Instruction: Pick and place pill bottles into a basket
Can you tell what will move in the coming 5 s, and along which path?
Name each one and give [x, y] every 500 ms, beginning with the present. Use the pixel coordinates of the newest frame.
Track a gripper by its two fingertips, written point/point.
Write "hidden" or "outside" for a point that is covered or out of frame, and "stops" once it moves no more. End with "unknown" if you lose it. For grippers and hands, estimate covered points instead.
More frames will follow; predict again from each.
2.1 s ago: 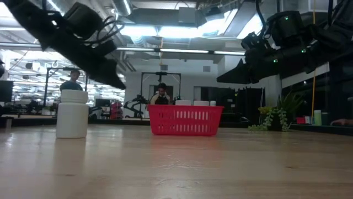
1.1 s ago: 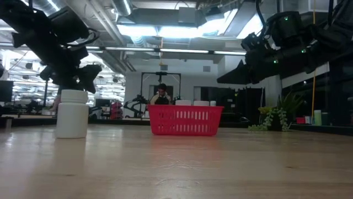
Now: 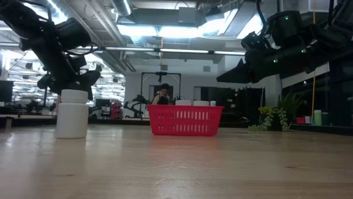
white pill bottle: hidden hidden hidden hidden hidden hidden hidden [83, 116] [92, 115] [102, 115] [109, 116]
robot's left gripper: [77, 100]/[92, 100] [75, 103]/[90, 102] [77, 98]/[91, 98] [76, 103]/[90, 105] [77, 103]/[89, 105] [76, 104]/[87, 106] [77, 104]/[86, 106] [78, 105]/[86, 106] [87, 105]/[93, 105] [96, 104]/[100, 104] [97, 104]/[101, 104]

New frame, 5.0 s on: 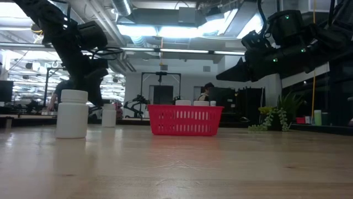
white pill bottle: [109, 116] [109, 116] [109, 116] [109, 116] [109, 116] [109, 116] [122, 105] [147, 84] [164, 85] [166, 82] [166, 82]
robot's left gripper: [97, 104]/[101, 104] [101, 101]/[108, 100] [101, 101]/[110, 100] [106, 108]/[115, 108] [106, 108]/[114, 108] [108, 108]/[112, 108] [122, 96]/[125, 95] [146, 75]/[149, 74] [166, 75]/[166, 73] [166, 72]/[165, 71] [167, 71]/[165, 69]
robot's right gripper: [216, 78]/[216, 78] [216, 78]/[216, 78] [216, 78]/[216, 78] [216, 78]/[216, 78] [216, 78]/[216, 78] [216, 78]/[216, 78] [216, 78]/[216, 78] [216, 78]/[216, 78] [216, 79]/[216, 79] [225, 81]/[225, 81] [235, 75]/[235, 75]

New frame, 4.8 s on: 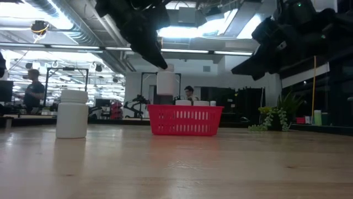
white pill bottle: [166, 80] [165, 85] [164, 100] [166, 106] [166, 107] [166, 109] [166, 110] [166, 110] [166, 110] [166, 110] [168, 107]
robot's left gripper: [167, 70]/[165, 68] [167, 75]/[165, 73] [166, 91]/[165, 89] [168, 96]/[167, 95] [168, 96]/[168, 95] [168, 99]/[167, 98] [168, 100]/[167, 99] [168, 100]/[168, 99] [167, 99]/[167, 99] [168, 98]/[167, 98] [170, 96]/[170, 95]

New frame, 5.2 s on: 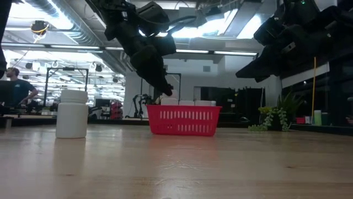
white pill bottle: [169, 106] [169, 112] [169, 113] stops
robot's left gripper: [171, 95]/[170, 94] [170, 99]/[170, 99] [171, 102]/[170, 101] [170, 102]/[170, 102] [172, 97]/[171, 97] [165, 57]/[164, 55] [140, 51]/[140, 51] [135, 47]/[135, 47] stops
robot's right gripper: [238, 75]/[238, 75] [238, 74]/[238, 75] [238, 74]/[238, 74] [238, 74]/[238, 74] [238, 74]/[238, 74] [236, 70]/[236, 70] [238, 71]/[238, 71] [250, 54]/[250, 54] [279, 44]/[279, 44] outside outside

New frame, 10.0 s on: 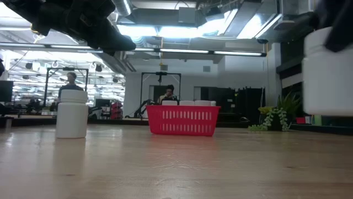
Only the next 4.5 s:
white pill bottle: [332, 73] [258, 67] [222, 62] [208, 73] [204, 86] [205, 90] [205, 95] [206, 102] [206, 101] [205, 109]
robot's right gripper: [340, 52]/[321, 65] [261, 52]/[254, 60] [224, 52]/[220, 56] [208, 66]/[204, 70] [203, 73]/[201, 76] [205, 76]/[203, 79] [204, 84]/[202, 86] [205, 96]/[203, 97] [204, 96]/[202, 97] [203, 104]/[201, 104]

